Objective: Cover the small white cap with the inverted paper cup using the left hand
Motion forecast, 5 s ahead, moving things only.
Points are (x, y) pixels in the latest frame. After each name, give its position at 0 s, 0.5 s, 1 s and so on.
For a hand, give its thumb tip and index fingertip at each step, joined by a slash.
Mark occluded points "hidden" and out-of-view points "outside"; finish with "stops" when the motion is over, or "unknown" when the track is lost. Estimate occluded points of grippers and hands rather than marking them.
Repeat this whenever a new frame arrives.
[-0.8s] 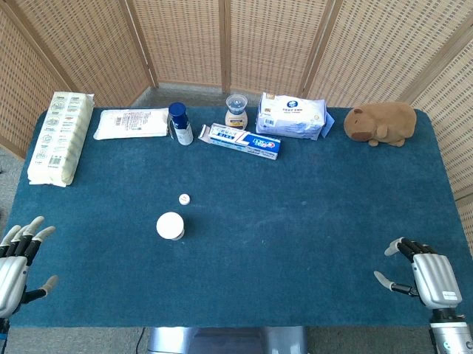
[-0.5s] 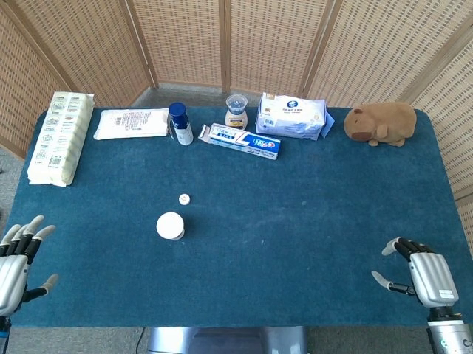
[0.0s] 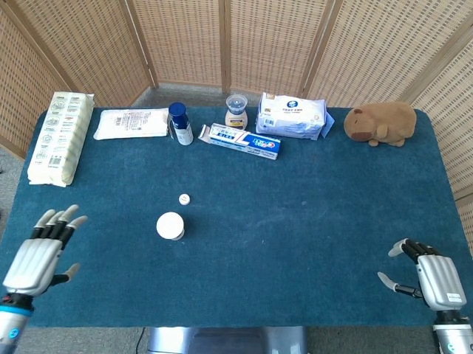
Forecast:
white paper cup: (171, 226) (171, 226) (171, 226) (171, 227) (171, 230) (173, 224) (169, 222) (159, 220) stops
left robot hand: (78, 265)/(86, 218) (118, 255)/(137, 212) (159, 248)/(177, 208) (162, 247)/(178, 207) (162, 246)/(177, 217) (169, 239)/(177, 212) (167, 236)/(167, 202) (156, 218)/(150, 172) (149, 234)/(160, 194) (157, 237)/(169, 204) (161, 240)/(172, 215)
right robot hand: (378, 273)/(389, 254) (387, 272)/(399, 254) (392, 272)/(406, 255) (397, 274)/(410, 256) (399, 275)/(412, 258) (397, 274)/(410, 257) (394, 273)/(407, 256) (395, 273)/(408, 256) (397, 274)/(411, 257) (404, 275)/(418, 258) (407, 275)/(421, 258)

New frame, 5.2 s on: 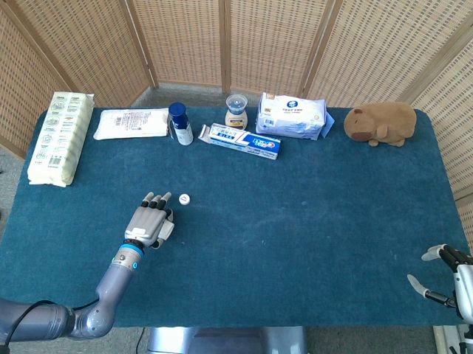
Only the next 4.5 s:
white paper cup: (157, 225) (155, 225) (160, 212) (167, 198) (176, 196) (183, 194) (180, 193) stops
left robot hand: (162, 240)/(171, 220) (160, 241)/(169, 221) (167, 223)/(170, 202) (172, 204)/(172, 183) (179, 198)/(178, 179) (187, 197)/(185, 178) (185, 195)/(186, 170) (181, 196)/(180, 163) (154, 219)/(157, 179) (128, 242)/(132, 198)
right robot hand: (408, 275)/(422, 258) (408, 275)/(422, 258) (404, 274)/(418, 256) (403, 273)/(417, 256) (405, 272)/(419, 256) (407, 272)/(421, 255) (407, 270)/(422, 254) (403, 269)/(417, 251) (393, 268)/(406, 250) (386, 268)/(398, 249)

